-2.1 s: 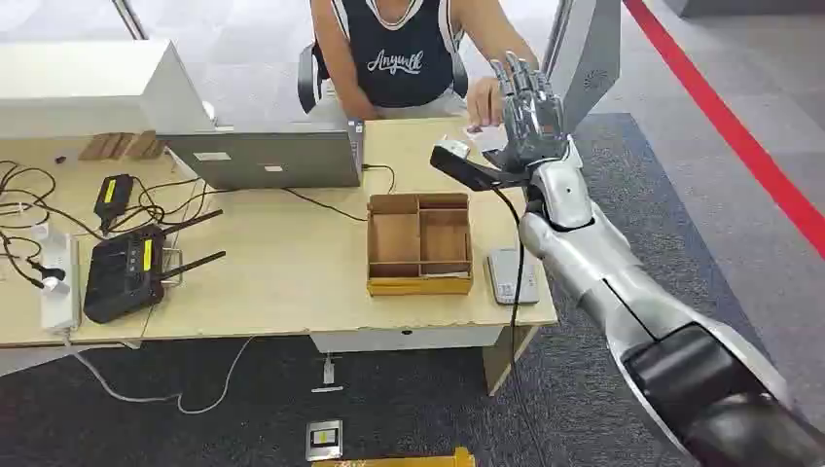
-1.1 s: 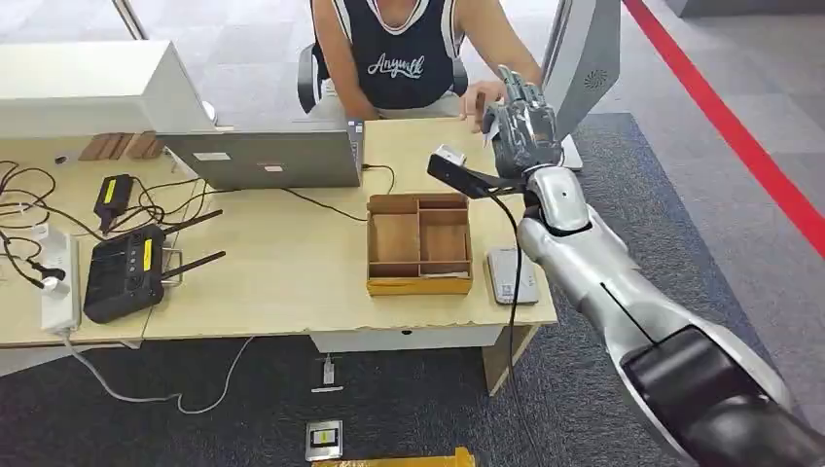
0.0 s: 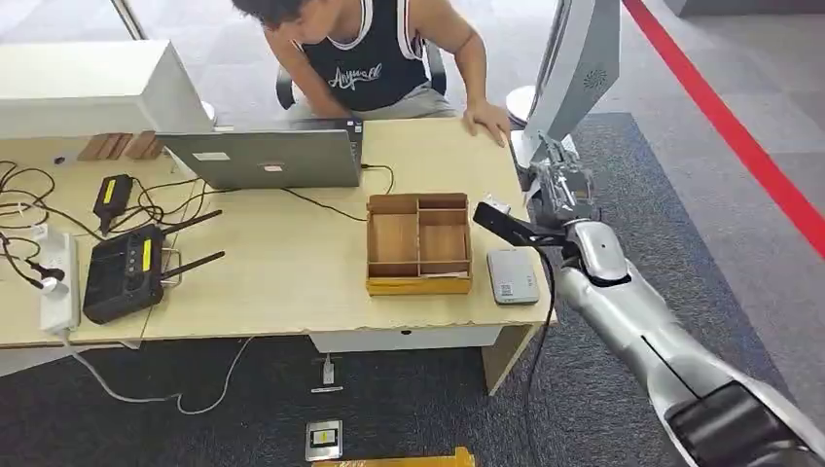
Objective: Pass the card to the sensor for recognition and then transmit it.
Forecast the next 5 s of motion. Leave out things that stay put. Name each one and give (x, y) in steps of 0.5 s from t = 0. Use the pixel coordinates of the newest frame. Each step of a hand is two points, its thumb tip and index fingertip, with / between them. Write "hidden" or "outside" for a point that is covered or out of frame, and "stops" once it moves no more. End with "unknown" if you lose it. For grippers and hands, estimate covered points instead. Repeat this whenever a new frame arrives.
white and purple card: (530, 195) (528, 212) (516, 239) (508, 263) (509, 266) (511, 273) (513, 282) (512, 285) (518, 265) (526, 208) (521, 175)
robot hand: (532, 196)/(526, 190) (531, 213)/(522, 207) (519, 241)/(510, 235) (512, 264)/(503, 258) (512, 267)/(503, 260) (514, 273)/(504, 268) (518, 281)/(508, 277) (518, 284)/(509, 280) (522, 265)/(512, 260) (528, 210)/(517, 203) (522, 177)/(512, 171)
human hand: (473, 134)/(501, 146) (474, 132)/(501, 144) (474, 132)/(500, 143) (474, 132)/(500, 143) (474, 132)/(500, 143) (474, 132)/(500, 143) (474, 132)/(500, 145) (474, 134)/(500, 146) (474, 135)/(500, 144) (475, 135)/(494, 141) (472, 131)/(477, 152)

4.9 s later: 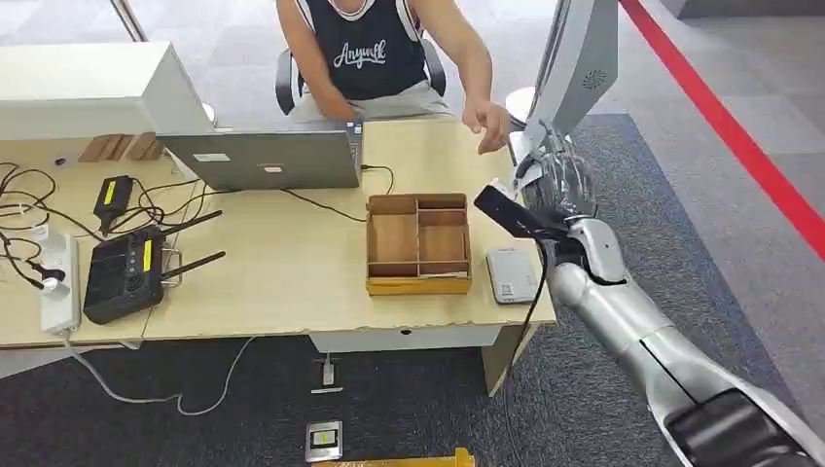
white and purple card: (527, 178) (495, 162) (462, 147) (436, 137) (438, 150) (447, 154) (463, 152) (478, 151) stops
robot hand: (528, 181)/(518, 174) (497, 165)/(487, 158) (466, 149)/(456, 143) (442, 141)/(434, 128) (451, 162)/(451, 116) (448, 191)/(448, 122) (437, 224)/(433, 141) (427, 258)/(418, 160) (425, 270)/(421, 176) (424, 282)/(425, 203) (427, 301)/(427, 227)
human hand: (476, 130)/(481, 152) (459, 132)/(461, 149) (442, 133)/(440, 146) (429, 135)/(427, 144) (434, 140)/(442, 148) (443, 142)/(457, 151) (456, 142)/(474, 154) (469, 142)/(490, 156) (494, 155)/(518, 172) stops

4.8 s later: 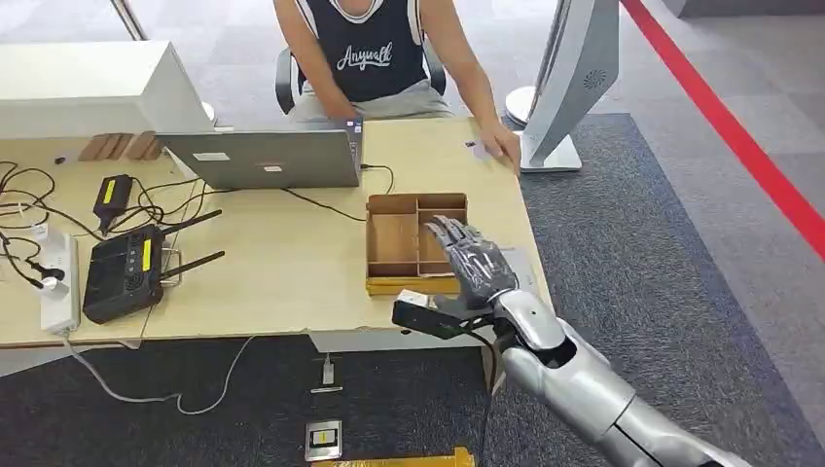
robot hand: (427, 299)/(427, 224) (428, 304)/(428, 232) (430, 309)/(429, 239) (427, 301)/(427, 232) (425, 292)/(426, 225) (431, 290)/(434, 225) (436, 288)/(441, 225) (443, 287)/(450, 227) (449, 289)/(455, 228) (447, 289)/(454, 228) (434, 293)/(436, 228)

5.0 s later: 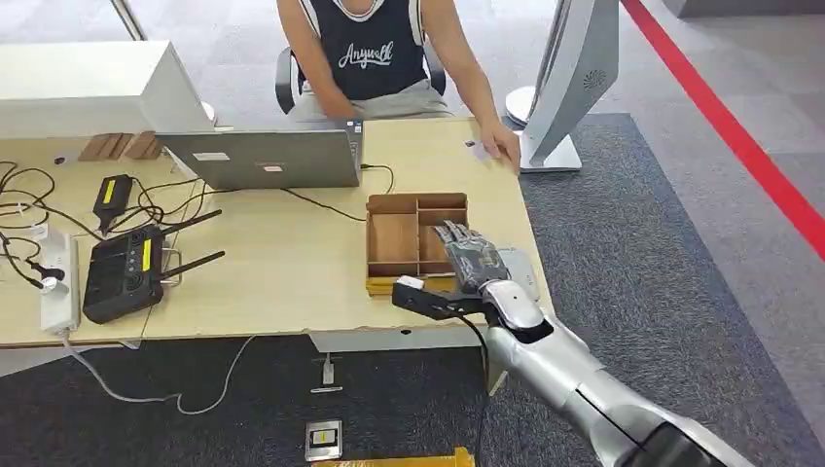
white card: (443, 273) (443, 273) (443, 273) (443, 273) (443, 273) (443, 273) (458, 181) (464, 147) (455, 139) (447, 132) (438, 124)
robot hand: (434, 293)/(436, 228) (431, 292)/(430, 229) (430, 289)/(426, 238) (439, 280)/(430, 270) (441, 279)/(432, 270) (443, 277)/(434, 271) (462, 173)/(452, 165) (469, 141)/(460, 133) (460, 135)/(451, 126) (451, 129)/(441, 120) (442, 123)/(432, 114)
human hand: (496, 156)/(517, 173) (496, 157)/(517, 173) (496, 157)/(517, 173) (496, 157)/(517, 173) (496, 157)/(517, 173) (496, 157)/(517, 173) (490, 152)/(509, 165) (424, 99)/(436, 125) (426, 106)/(438, 125) (428, 112)/(440, 124) (429, 119)/(442, 124)

